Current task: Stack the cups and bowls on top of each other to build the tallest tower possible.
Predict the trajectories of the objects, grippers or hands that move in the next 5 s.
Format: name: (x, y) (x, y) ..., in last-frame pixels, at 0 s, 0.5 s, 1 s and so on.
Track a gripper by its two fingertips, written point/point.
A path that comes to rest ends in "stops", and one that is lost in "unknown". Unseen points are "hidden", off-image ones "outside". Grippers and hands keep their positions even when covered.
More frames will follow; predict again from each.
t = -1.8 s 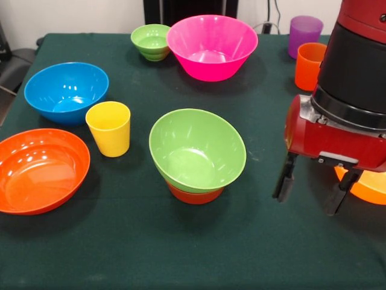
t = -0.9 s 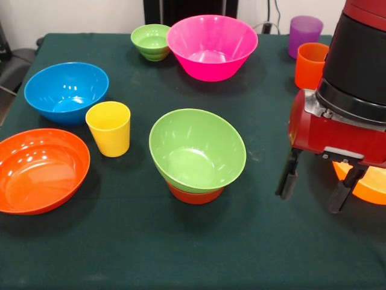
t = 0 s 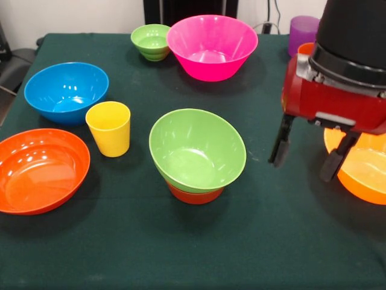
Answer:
robot gripper: (274, 165)/(325, 179) (271, 154)/(323, 169) (267, 154)/(317, 168) (266, 146)/(314, 158) (281, 131)/(328, 141) (311, 126)/(359, 135) (308, 129)/(355, 139) (303, 138)/(350, 148) (298, 154)/(342, 163) (300, 172)/(342, 181) (318, 171)/(359, 179)

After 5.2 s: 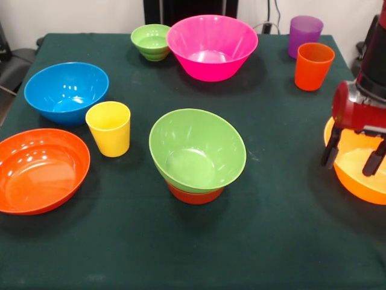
robot gripper: (327, 167)/(368, 175) (330, 153)/(376, 161) (323, 152)/(369, 161) (315, 153)/(360, 163) (301, 164)/(345, 174) (297, 174)/(338, 184) (292, 148)/(332, 157) (286, 109)/(328, 118) (290, 104)/(334, 113) (295, 109)/(337, 118) (285, 111)/(324, 119)

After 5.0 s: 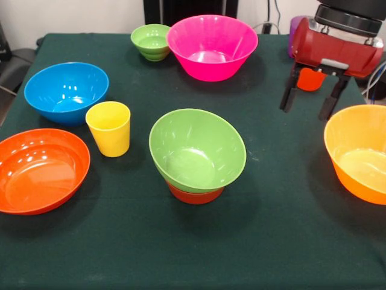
robot gripper: (285, 111)/(324, 119) (282, 105)/(318, 115) (288, 103)/(321, 112) (281, 108)/(313, 117) (269, 107)/(302, 117) (265, 90)/(302, 103) (273, 83)/(312, 96) (287, 85)/(327, 97) (305, 94)/(344, 105) (317, 108)/(356, 118) (311, 125)/(349, 134)

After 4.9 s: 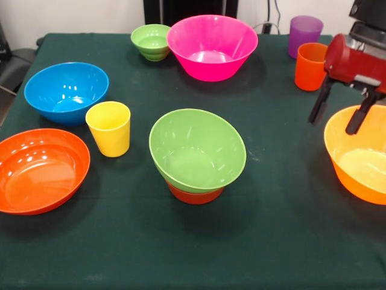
robot gripper: (312, 123)/(350, 133) (306, 130)/(341, 139) (304, 137)/(338, 146) (299, 148)/(332, 157) (298, 153)/(331, 162) (301, 144)/(335, 153) (308, 132)/(345, 142) (316, 123)/(355, 135) (301, 117)/(338, 128) (285, 104)/(320, 116) (287, 97)/(323, 108)

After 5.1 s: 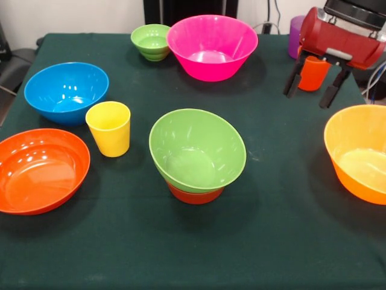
robot gripper: (288, 96)/(324, 107) (288, 97)/(324, 108) (298, 104)/(335, 114) (300, 111)/(337, 120) (300, 116)/(336, 124) (301, 118)/(336, 124) (306, 118)/(340, 124) (309, 119)/(343, 124) (311, 126)/(344, 131) (305, 136)/(338, 141) (302, 142)/(334, 148)

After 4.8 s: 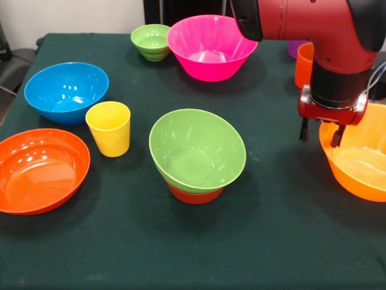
large light orange bowl: (370, 152) (369, 150) (366, 149) (364, 148) (362, 148) (361, 148) (359, 147) (358, 147) (358, 148) (359, 150) (361, 146)
robot gripper: (303, 141)/(335, 146) (301, 144)/(333, 150) (298, 144)/(329, 151) (294, 144)/(325, 150) (292, 143)/(323, 150) (290, 142)/(322, 149) (287, 139)/(319, 145) (287, 135)/(317, 142) (294, 137)/(315, 141) (301, 140)/(315, 142) (307, 128)/(318, 130)

